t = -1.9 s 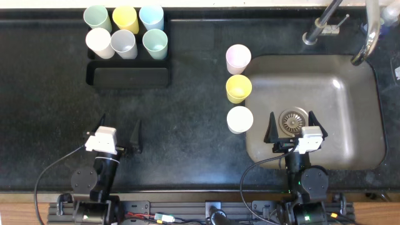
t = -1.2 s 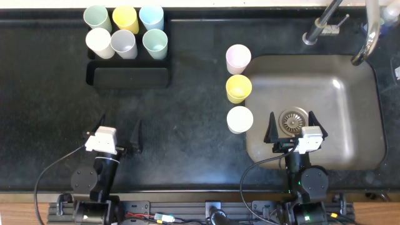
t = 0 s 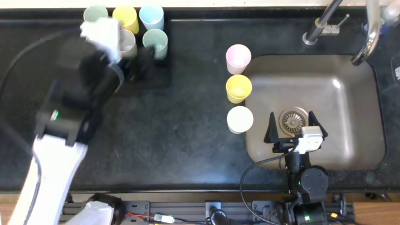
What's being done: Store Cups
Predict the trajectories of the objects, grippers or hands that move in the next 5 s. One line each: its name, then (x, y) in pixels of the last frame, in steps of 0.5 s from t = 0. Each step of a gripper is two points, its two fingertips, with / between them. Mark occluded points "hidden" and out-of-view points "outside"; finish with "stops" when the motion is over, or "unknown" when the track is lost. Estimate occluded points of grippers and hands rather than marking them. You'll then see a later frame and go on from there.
pink cup: (238, 59) (238, 59) (238, 59) (238, 60) (237, 61) (169, 62) (101, 64) (93, 66) (97, 68) (96, 70) hidden
robot's left gripper: (112, 44)/(149, 47) (187, 38)/(222, 37) (207, 59)/(237, 60) (218, 55)/(234, 55) (225, 55)/(225, 55) (93, 29)/(93, 29) (67, 65)/(67, 65) (79, 66)/(79, 66) (80, 63)/(82, 63) (74, 66)/(88, 62) (122, 32)/(160, 30)

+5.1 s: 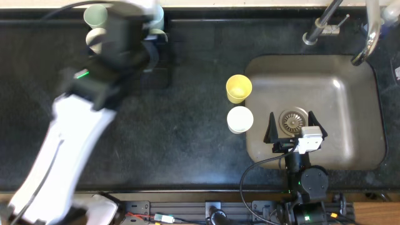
yellow cup: (239, 89) (239, 89) (236, 84) (213, 63) (144, 65) (118, 66) (119, 67) (122, 70) stops
robot's left gripper: (149, 36)/(186, 35) (213, 80)/(241, 82) (225, 84)/(230, 84) (181, 40)/(181, 39) (111, 73)/(111, 73) (119, 77)/(119, 76) (118, 78)/(118, 77) (122, 82)/(122, 80) (119, 85)/(119, 65) outside (61, 70)/(105, 70)

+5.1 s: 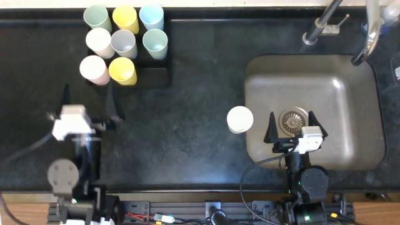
white cup: (240, 119) (240, 119) (240, 119) (240, 119) (240, 119) (240, 119) (240, 119) (241, 119) (215, 94) (174, 52) (162, 63)
robot's left gripper: (67, 83)/(109, 83) (87, 110)/(123, 111) (92, 114)/(127, 115) stops
robot's right gripper: (275, 114)/(311, 113) (275, 114)/(311, 113) (275, 114)/(311, 113) (275, 114)/(311, 113) (274, 114)/(311, 113) (274, 104)/(314, 101) (250, 120)/(280, 119) (251, 123)/(260, 122) (243, 92)/(243, 92) (188, 53)/(189, 53) (175, 63)/(175, 63)

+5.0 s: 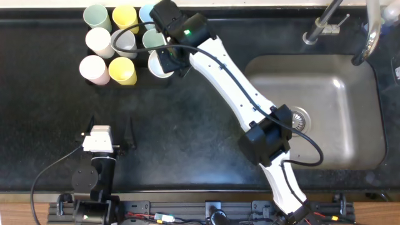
white cup: (162, 63) (158, 69) (158, 69) stops
robot's right gripper: (175, 63)/(175, 63) (172, 69)/(172, 69) (169, 72)/(170, 72) (171, 67)/(171, 67) (172, 66)/(172, 66) (169, 67)/(179, 63) (183, 32)/(214, 21) (269, 68)/(311, 57) (266, 115)/(303, 106) (262, 119)/(297, 111) (262, 119)/(298, 111)

